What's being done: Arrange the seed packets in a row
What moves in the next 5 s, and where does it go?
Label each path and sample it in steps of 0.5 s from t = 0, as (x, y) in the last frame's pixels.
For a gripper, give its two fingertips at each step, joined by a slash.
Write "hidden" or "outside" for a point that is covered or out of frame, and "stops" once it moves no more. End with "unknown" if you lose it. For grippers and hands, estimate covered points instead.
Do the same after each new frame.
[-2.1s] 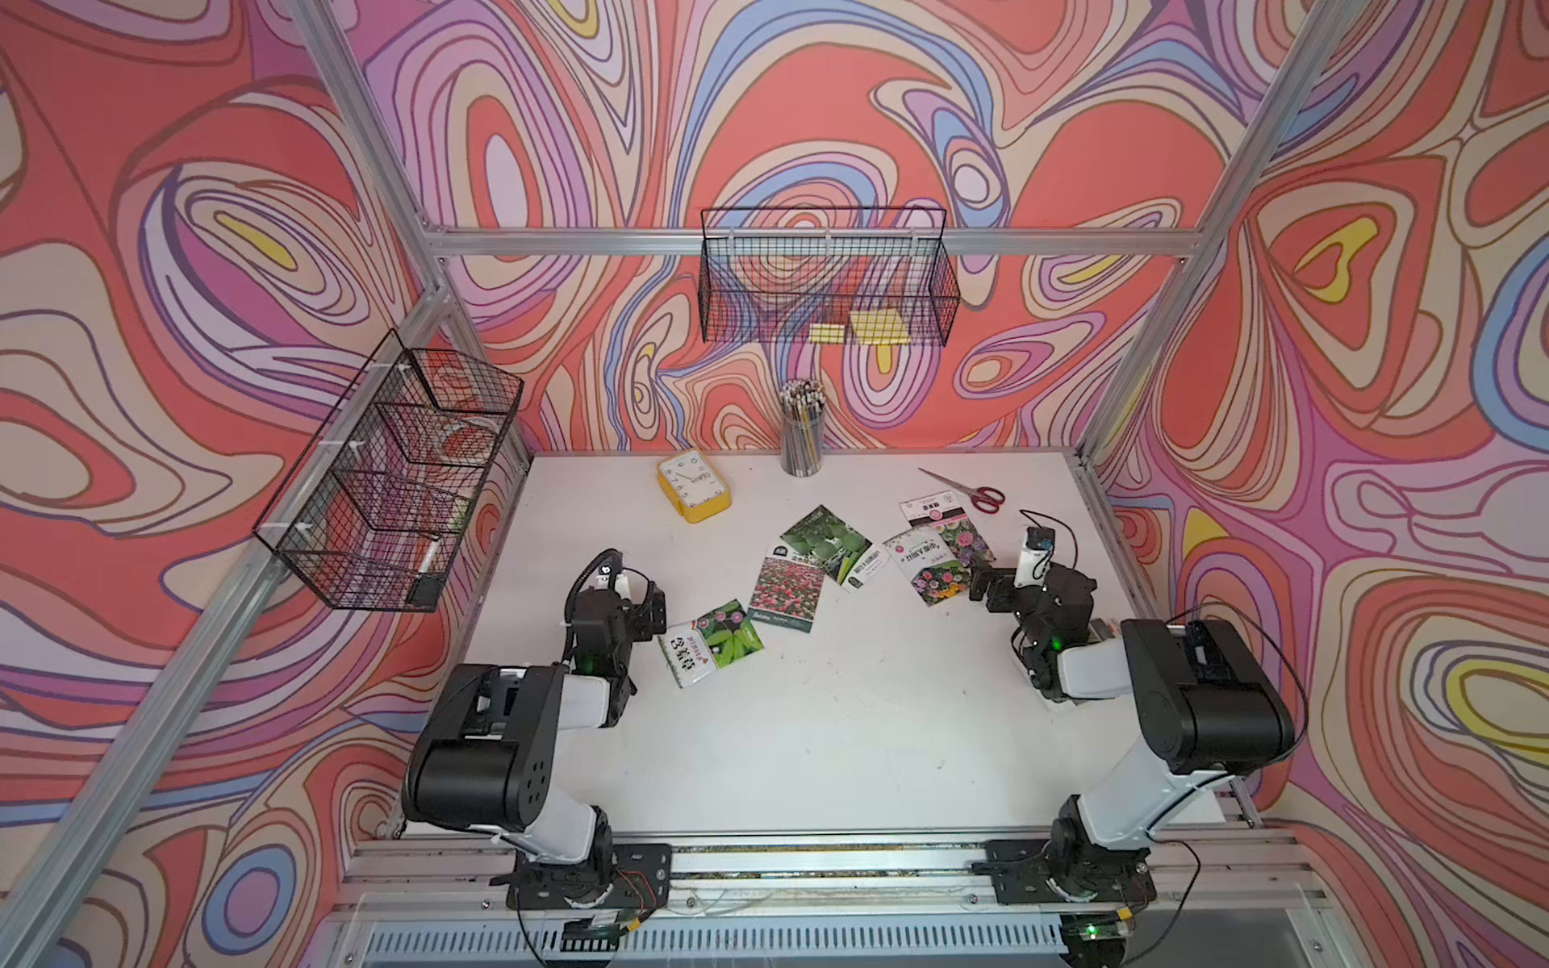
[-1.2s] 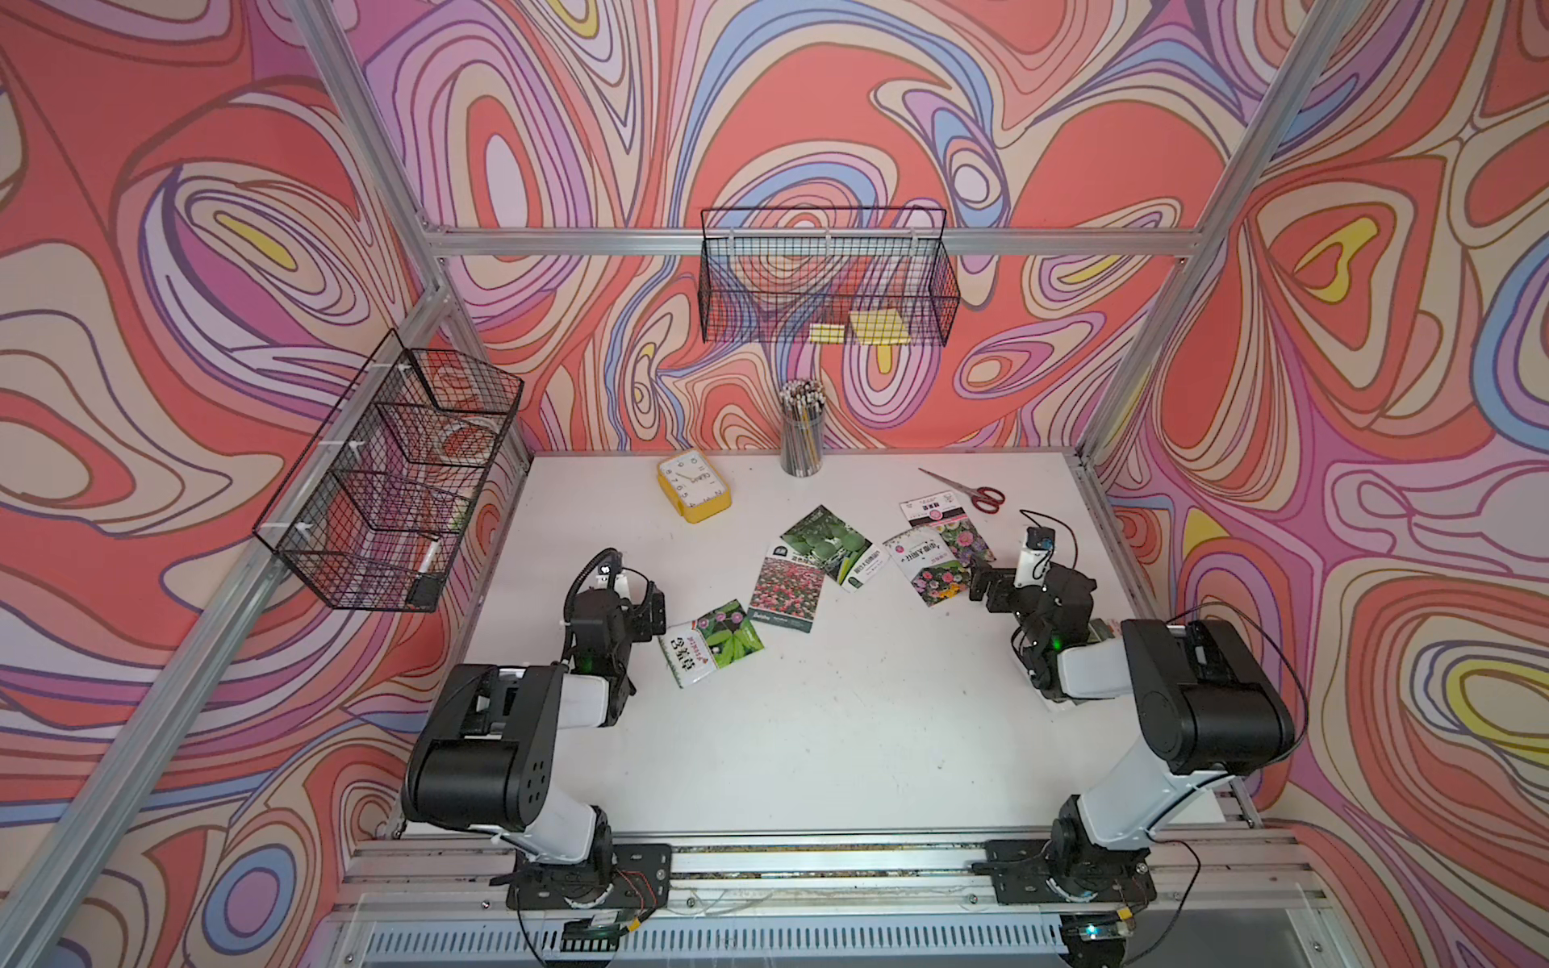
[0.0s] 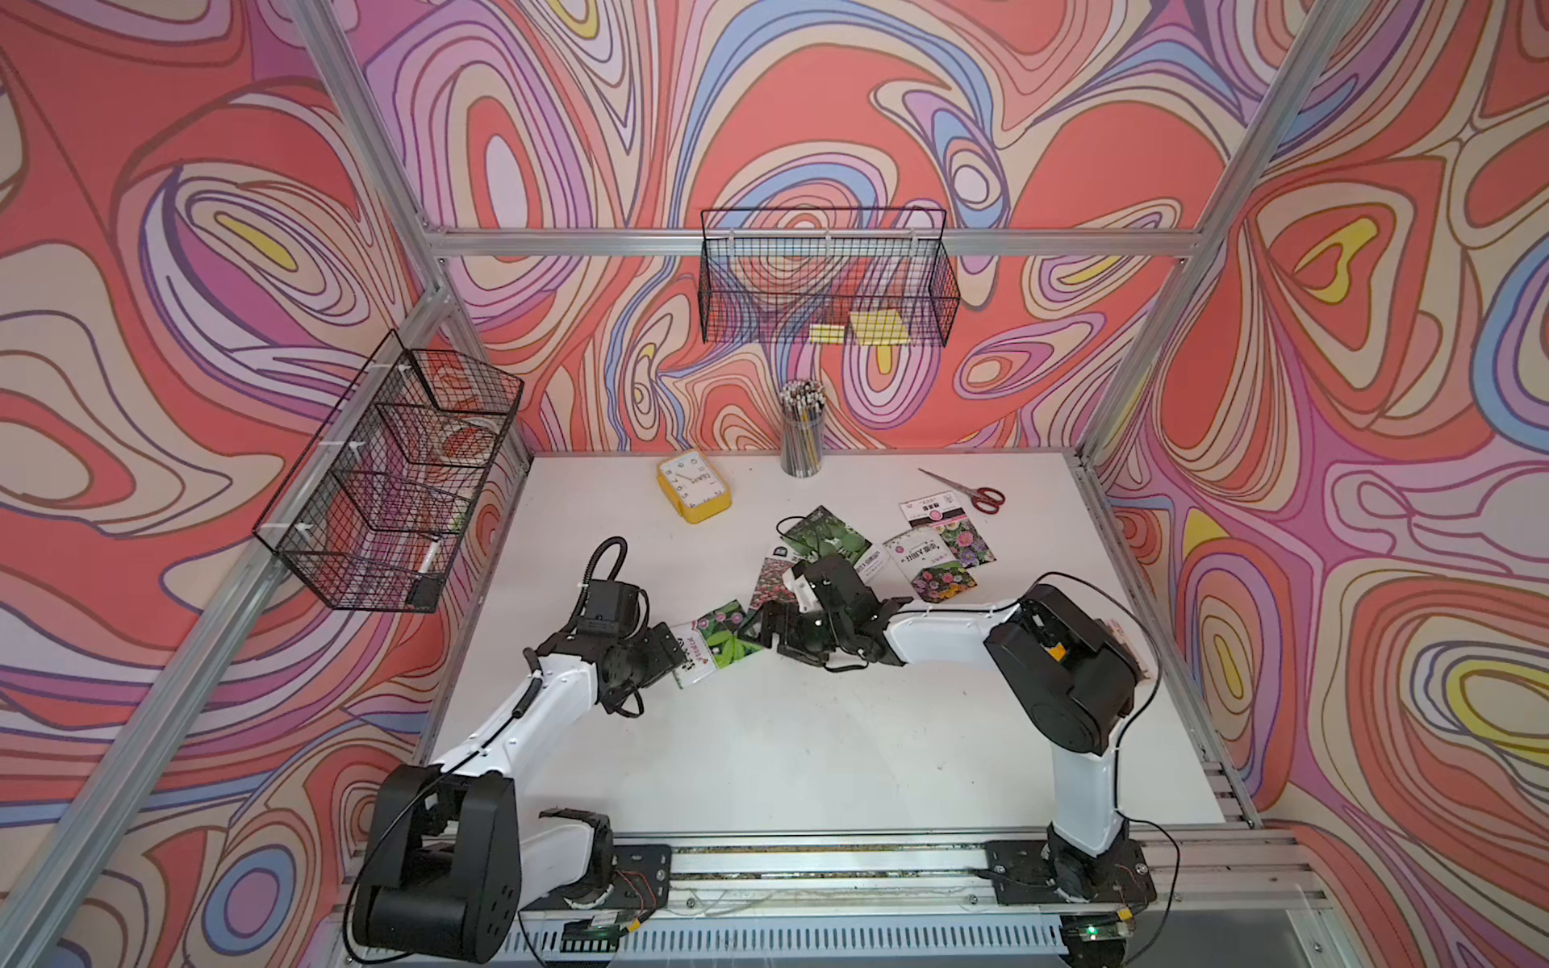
light green and white seed packet: (709, 641) (709, 649) (728, 656) (739, 666) (770, 663) (777, 646) (769, 615) (737, 580) (729, 570) (719, 577) (661, 627)
robot's left gripper: (630, 685)/(676, 652) (658, 655)/(699, 623) (695, 656)/(712, 640) (676, 625)/(716, 600) (718, 621)/(753, 606) (758, 637)/(772, 635) (761, 628)/(762, 628) (725, 602)/(726, 601) (728, 579)/(729, 578) (713, 584)/(733, 568) (580, 570)/(639, 533)
robot's right gripper: (740, 632)/(777, 647) (717, 611)/(750, 631) (729, 616)/(744, 633) (754, 631)/(755, 632) (767, 613)/(767, 613) (780, 589)/(780, 590) (796, 555)/(808, 570) (805, 543)/(812, 570) (746, 565)/(751, 589) (745, 575)/(745, 576) (662, 629)/(663, 630)

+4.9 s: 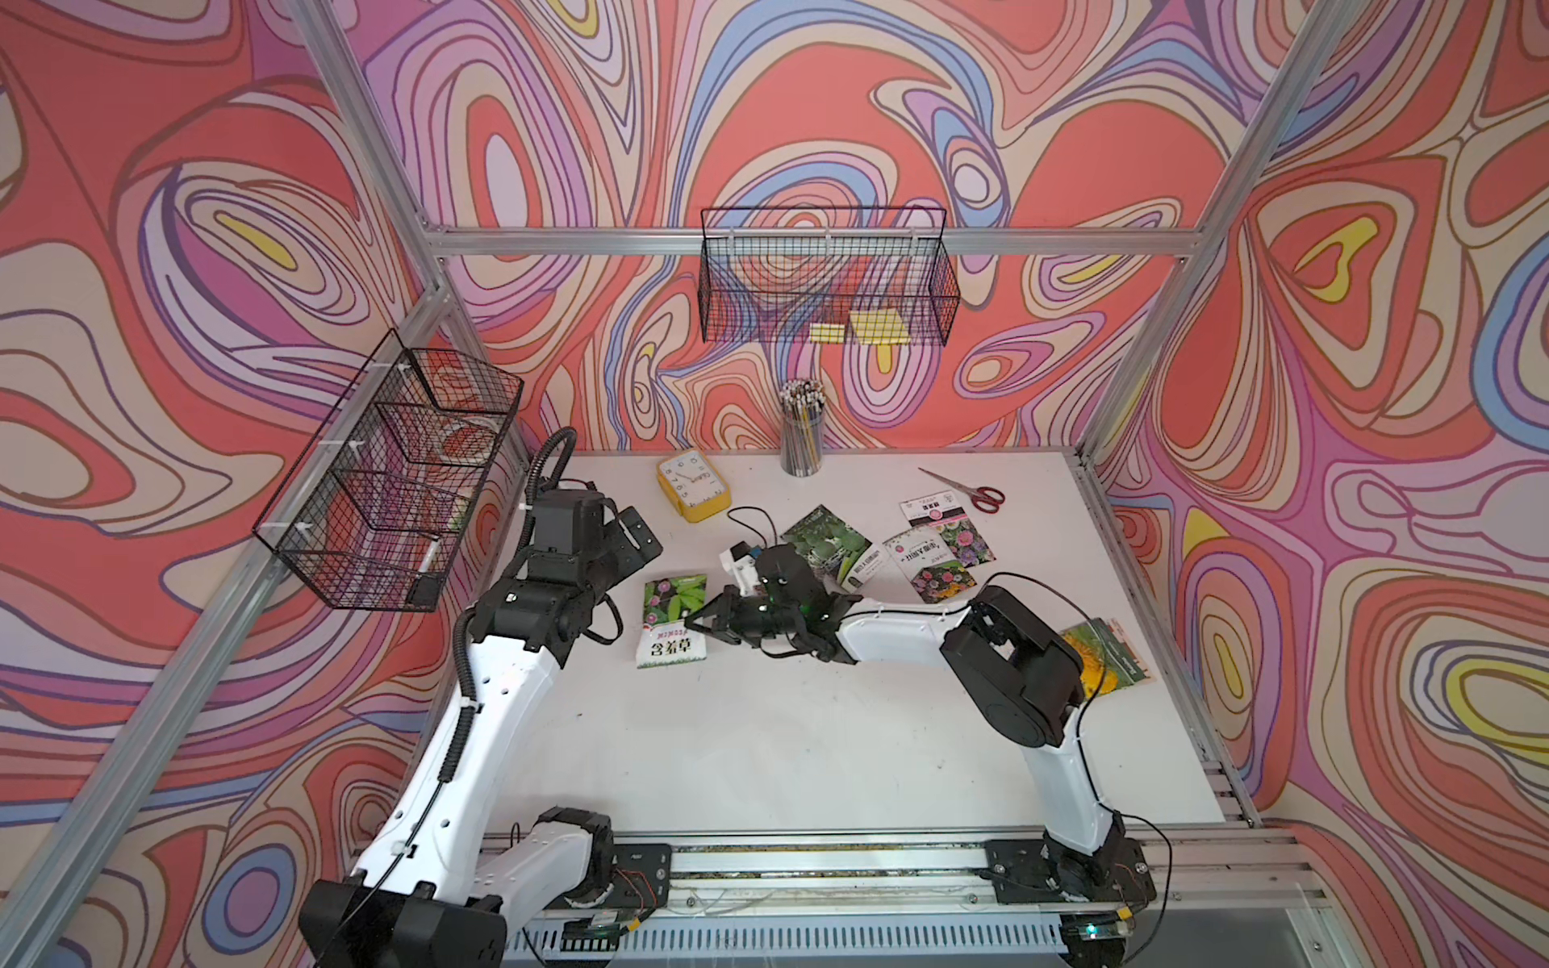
light green and white seed packet: (673, 620) (612, 658) (593, 662) (588, 663) (588, 663) hidden hidden hidden (588, 663) stops
red flower seed packet: hidden (784, 590) (784, 590) (784, 590) (784, 590) (786, 589) (801, 576) (802, 578) (786, 592) (723, 645) (682, 665)
robot's left gripper: (586, 564)/(643, 527) (569, 587)/(628, 549) (568, 586)/(627, 549) (634, 578)/(686, 549) (729, 583)/(773, 561) (757, 592)/(798, 571) (785, 602)/(811, 588) (791, 599)/(792, 598) (777, 592)/(789, 586) (661, 567)/(710, 547) (627, 611)/(680, 587)
robot's right gripper: (687, 621)/(687, 622) (626, 660)/(627, 661) (594, 654)/(624, 662) (699, 601)/(739, 614) (796, 550)/(837, 576) (793, 554)/(826, 584) (786, 548)/(811, 580) (795, 566)/(808, 584) (804, 582)/(805, 583) (754, 612)/(755, 613) (701, 649)/(702, 650)

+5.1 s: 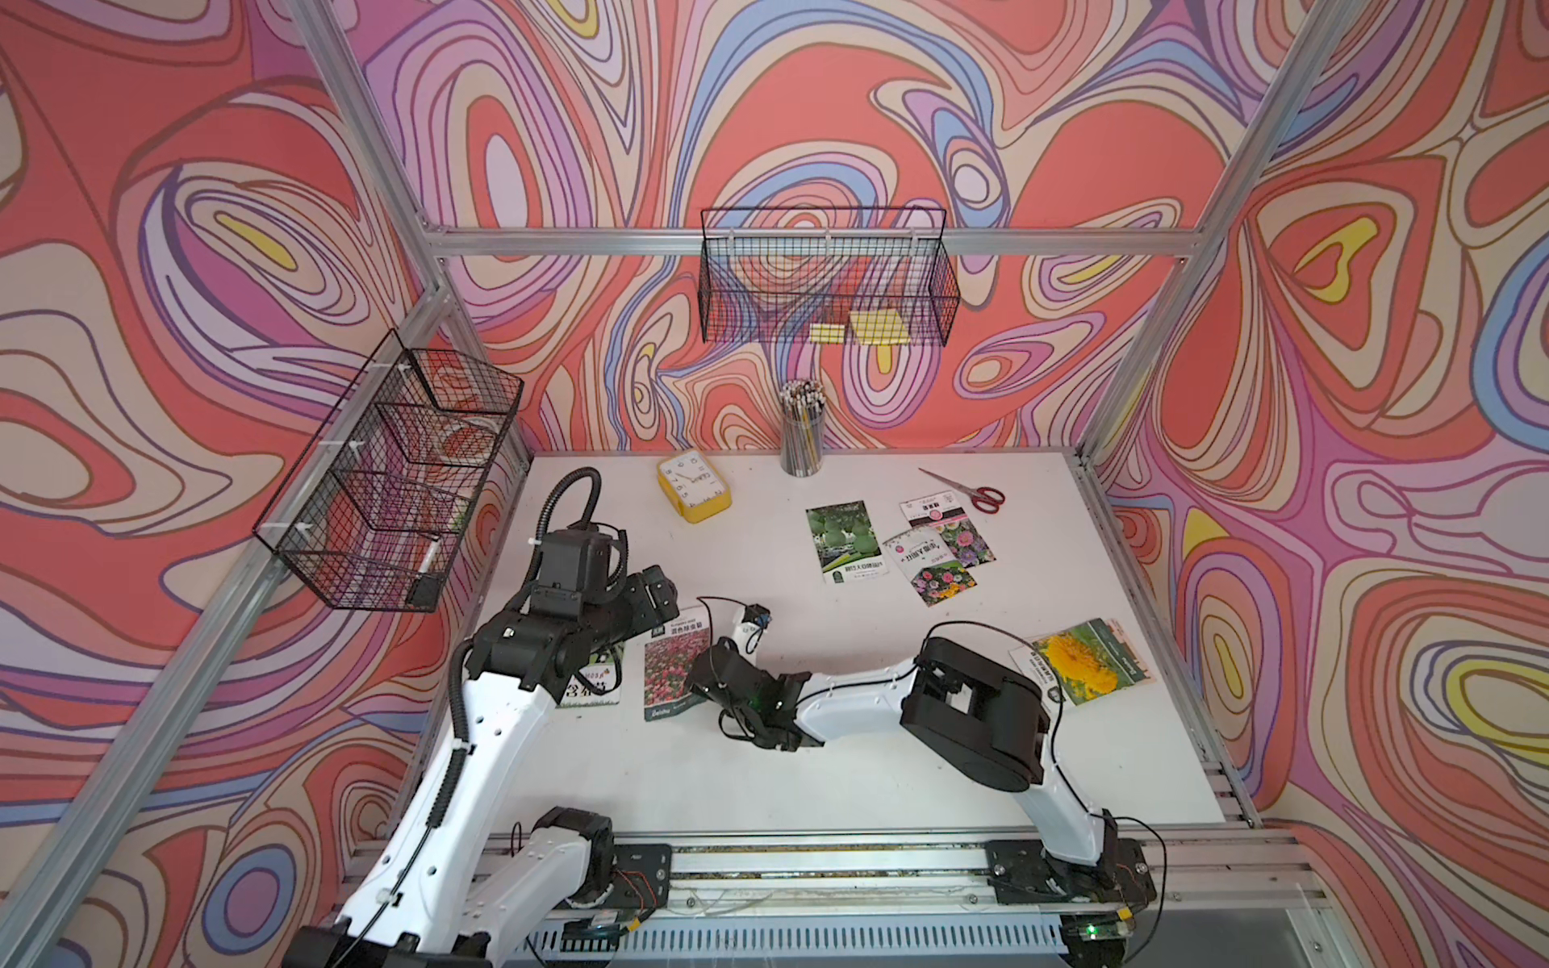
dark green seed packet: (845, 540) (845, 540) (845, 540) (845, 540) (845, 540) (845, 540) (845, 540) (847, 542) (852, 545) (850, 561) (813, 624)
robot's left gripper: (619, 613)/(672, 589) (605, 622)/(660, 596) (601, 628)/(657, 601) (601, 631)/(657, 604) (617, 640)/(673, 613) (691, 605)/(742, 581) (781, 554)/(825, 536) (811, 549)/(849, 530) (820, 555)/(856, 536) (805, 574)/(844, 555) (752, 599)/(802, 581)
robot's right gripper: (698, 656)/(699, 657) (682, 656)/(683, 657) (680, 657)/(681, 658) (667, 649)/(687, 662) (706, 645)/(752, 669) (814, 564)/(863, 583) (868, 478)/(906, 500) (845, 494)/(873, 514) (856, 525)/(863, 535) (874, 535)/(875, 536) (821, 617)/(822, 617)

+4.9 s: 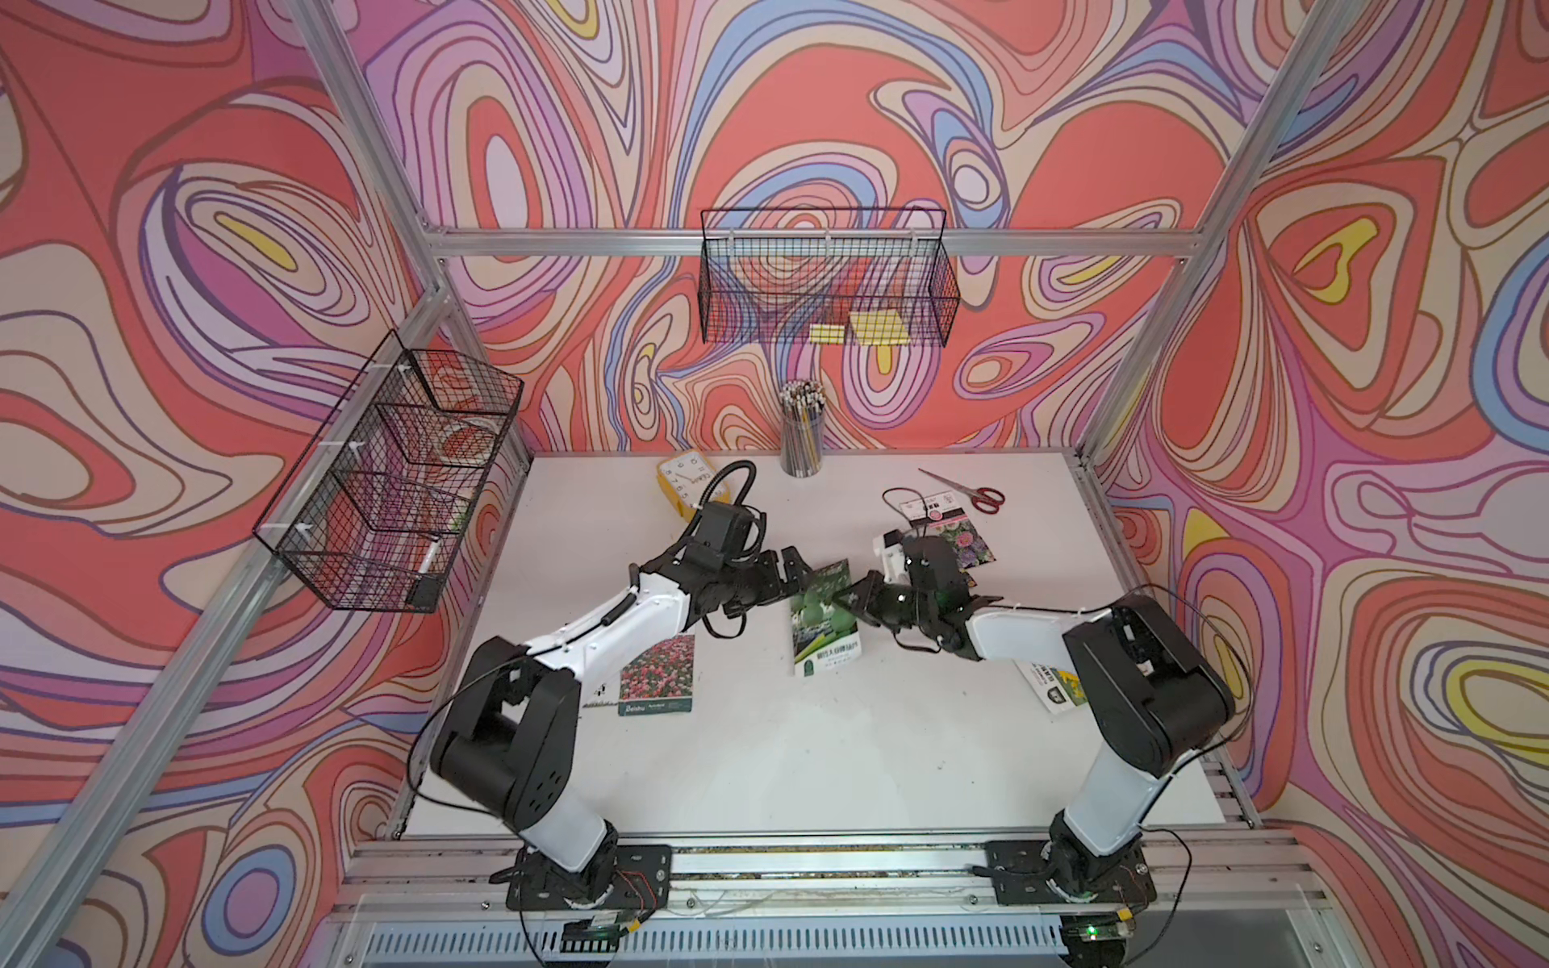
dark green seed packet: (823, 617) (774, 653) (750, 658) (731, 660) stops
robot's left gripper: (764, 593)/(812, 575) (709, 609)/(763, 590) (690, 617)/(745, 597) (691, 620)/(747, 599) (692, 620)/(747, 600) (693, 622)/(748, 602) (697, 627)/(752, 608) (757, 588)/(811, 575) (850, 562)/(896, 552) (879, 567)/(921, 552) (891, 576)/(917, 565)
robot's right gripper: (835, 595)/(836, 595) (784, 630)/(785, 631) (756, 635)/(757, 636) (745, 640)/(746, 640) (742, 638)/(742, 639) (730, 626)/(748, 636) (750, 625)/(798, 638) (883, 547)/(934, 570) (933, 519)/(973, 546) (916, 526)/(942, 552) (914, 543)/(924, 563)

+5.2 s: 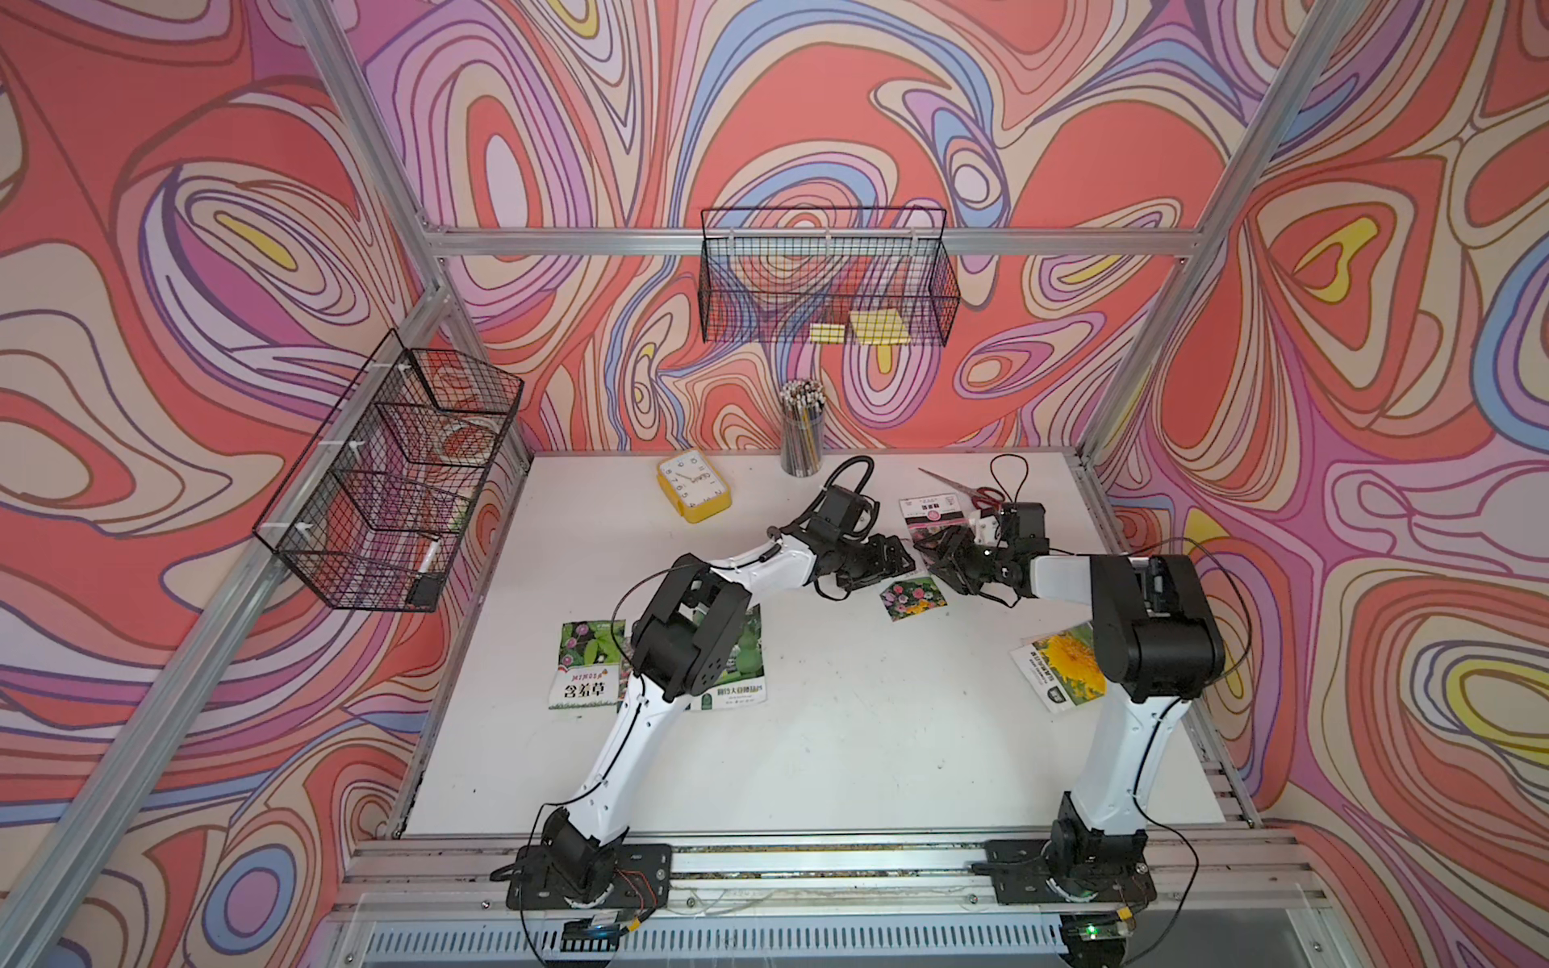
white seed packet with multicolored flowers: (903, 578) (903, 578) (902, 586) (899, 596) (885, 591) (852, 569) (854, 564) (857, 568) (856, 575) (862, 584) (863, 592)
robot's left gripper: (883, 578)/(916, 567) (864, 559)/(906, 552) (859, 557)/(901, 549) (877, 572)/(913, 560) (836, 625)/(877, 613) (839, 646)/(878, 619) (842, 622)/(878, 596) (844, 606)/(864, 593) (831, 589)/(832, 589) (838, 614)/(838, 613) (828, 612)/(833, 610)
robot's right gripper: (917, 544)/(931, 567) (927, 560)/(949, 587) (915, 555)/(930, 583) (912, 576)/(914, 584) (922, 570)/(922, 571) (865, 557)/(866, 557) (874, 552)/(875, 552) (883, 560)/(883, 561) (891, 536)/(908, 561) (874, 562)/(893, 573) (877, 578)/(877, 579)

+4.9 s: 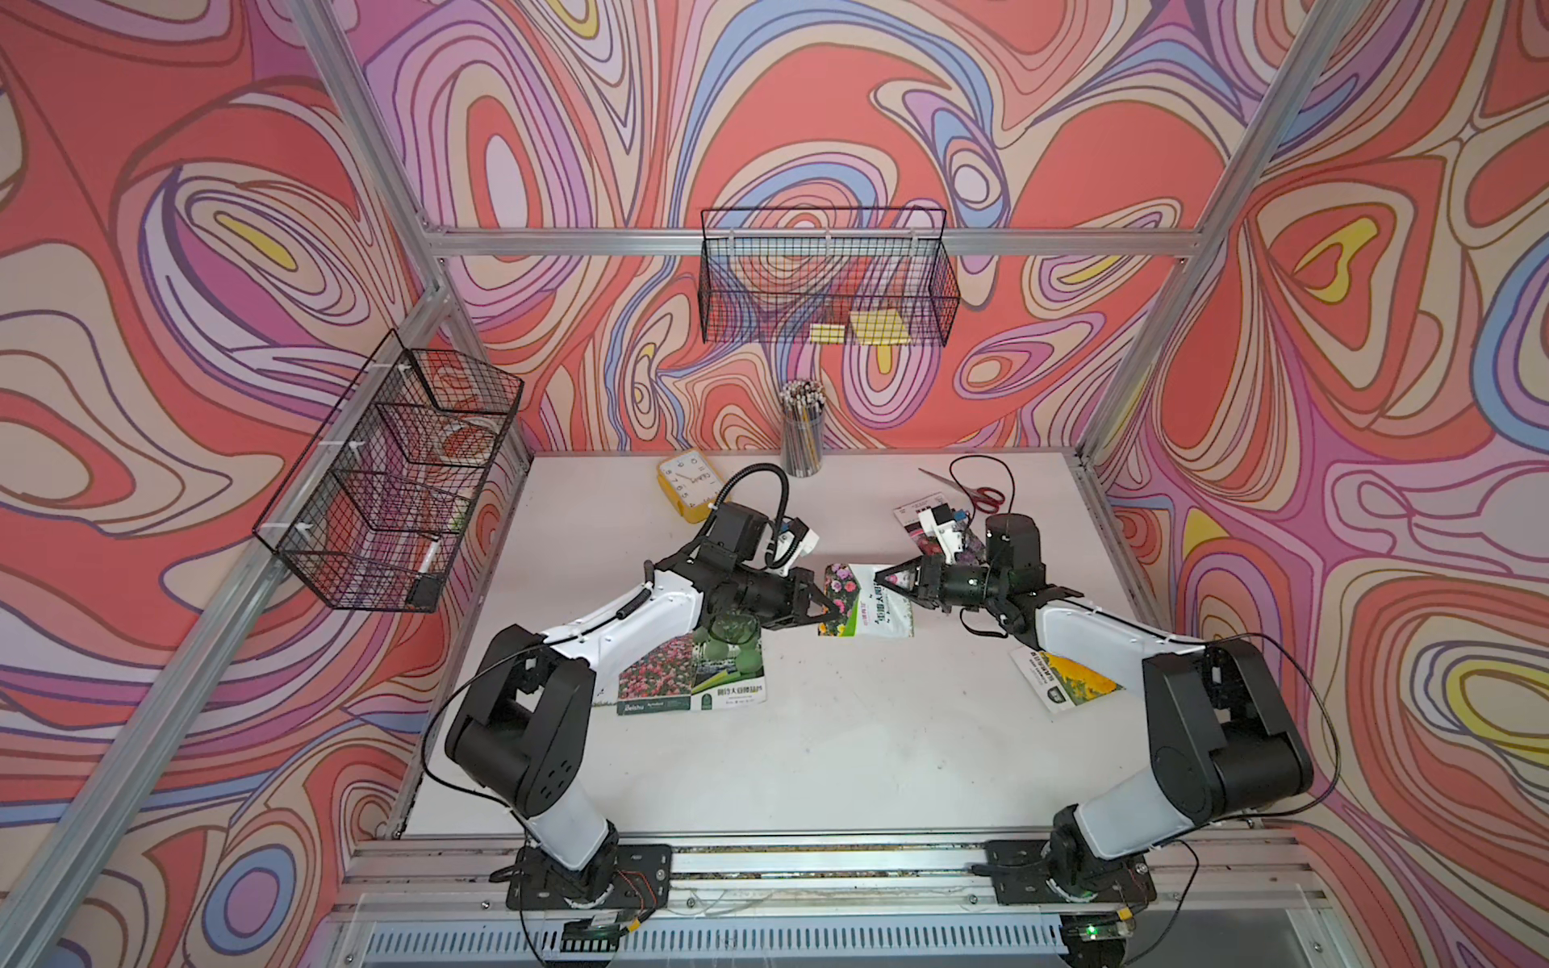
white seed packet with multicolored flowers: (864, 600) (859, 569) (852, 543) (851, 552) (853, 574) (860, 606) (862, 618) (829, 639) (800, 639) stops
robot's left gripper: (837, 614)/(838, 614) (805, 652)/(843, 628) (838, 614)/(867, 591) (854, 586)/(859, 581) (845, 582)/(846, 581) (844, 631)/(844, 630) (831, 638)/(837, 635) (718, 614)/(754, 599) (705, 633)/(742, 618) stops
robot's right gripper: (876, 577)/(878, 579) (894, 551)/(895, 551) (879, 529)/(879, 529) (877, 544)/(878, 544) (868, 545)/(881, 563) (860, 583)/(869, 591) (868, 594)/(869, 594) (848, 624)/(848, 624) (811, 622)/(811, 622) (803, 626)/(804, 626) (801, 631)/(809, 636)

